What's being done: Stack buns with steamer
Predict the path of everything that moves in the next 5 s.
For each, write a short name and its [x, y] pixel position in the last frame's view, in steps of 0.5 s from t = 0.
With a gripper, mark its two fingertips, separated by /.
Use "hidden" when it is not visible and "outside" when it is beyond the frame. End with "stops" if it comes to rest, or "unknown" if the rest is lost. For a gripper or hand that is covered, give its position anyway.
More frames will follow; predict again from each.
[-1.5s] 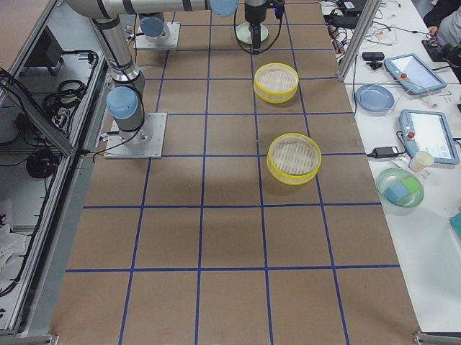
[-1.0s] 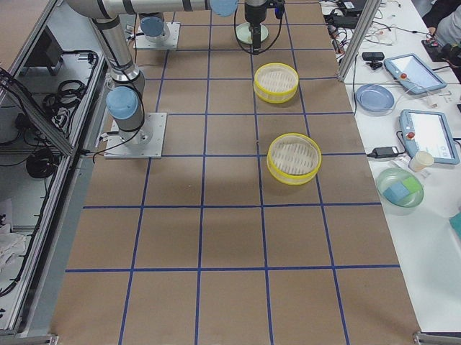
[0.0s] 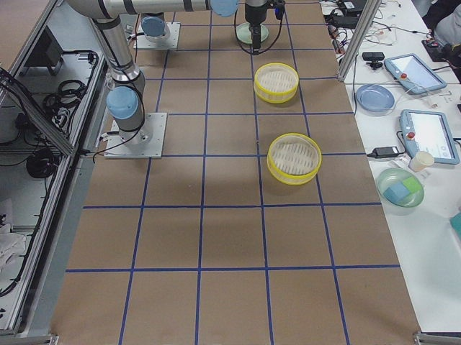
white bun: hidden hidden hidden hidden hidden [275, 29] [277, 44] [278, 60] [278, 68] [278, 73] [278, 73]
robot's left gripper: [255, 5]/[256, 13] [256, 21]/[257, 28] [257, 33]/[258, 38] [257, 36]/[258, 39] [266, 29]/[266, 29] [281, 23]/[281, 24] [285, 43]/[285, 43] [284, 59]/[285, 59] [282, 57]/[287, 57] [284, 45]/[290, 47] [276, 15]/[280, 22]
robot's right gripper: [254, 41]/[255, 55] [254, 41]/[255, 55] [254, 41]/[256, 55] [261, 45]/[263, 59] [274, 81]/[276, 98] [281, 125]/[284, 144] [282, 145]/[286, 165] [290, 160]/[295, 178] [293, 167]/[298, 185] [294, 172]/[299, 188] [295, 180]/[296, 183]

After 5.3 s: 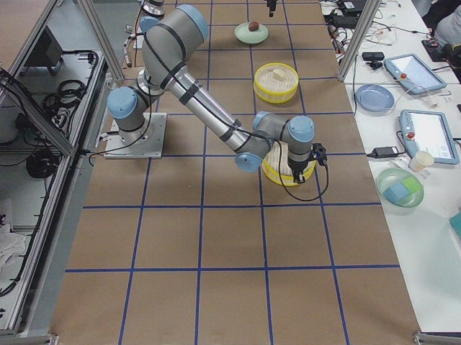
yellow steamer tier: [289, 160] [290, 143] [291, 125] [289, 109] [286, 92] [284, 76] [282, 73] [280, 72] stops
brown bun: [254, 27] [254, 27] [254, 26] [257, 22] [260, 17] [263, 13] hidden hidden hidden [261, 2] [261, 2]
robot's left gripper: [268, 8]/[271, 17] [259, 13]/[261, 22] [256, 19]/[258, 29] [254, 23]/[256, 30] [255, 27]/[256, 28] [263, 12]/[264, 13] [264, 0]/[265, 1] [263, 0]/[263, 1] stops
robot's right gripper: [296, 180]/[296, 182] [294, 169]/[294, 171] [296, 143]/[296, 144] [293, 112]/[293, 113] [290, 97]/[290, 98] [287, 90]/[287, 91] [284, 89]/[283, 90] [282, 87]/[282, 88] [279, 88]/[279, 89] stops

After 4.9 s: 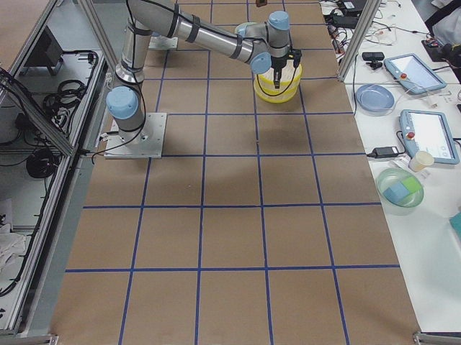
brown bun: [261, 2] [261, 2] hidden hidden [279, 29] [279, 38] [279, 46] [279, 54] [279, 59] stops
robot's left gripper: [262, 3]/[262, 4] [262, 3]/[262, 4] [264, 1]/[264, 2] [273, 13]/[273, 14] [281, 29]/[281, 29] [282, 44]/[283, 44] [282, 53]/[282, 53] [279, 51]/[285, 51] [278, 49]/[285, 50] [284, 31]/[290, 33] outside/[278, 3]
robot's right gripper: [278, 87]/[277, 88] [279, 81]/[278, 90] [276, 61]/[276, 75] [249, 39]/[251, 55] [241, 41]/[242, 56] [240, 43]/[241, 58] [240, 43]/[242, 58] [240, 43]/[242, 58] [240, 42]/[242, 57] [247, 44]/[249, 58] [250, 44]/[253, 58]

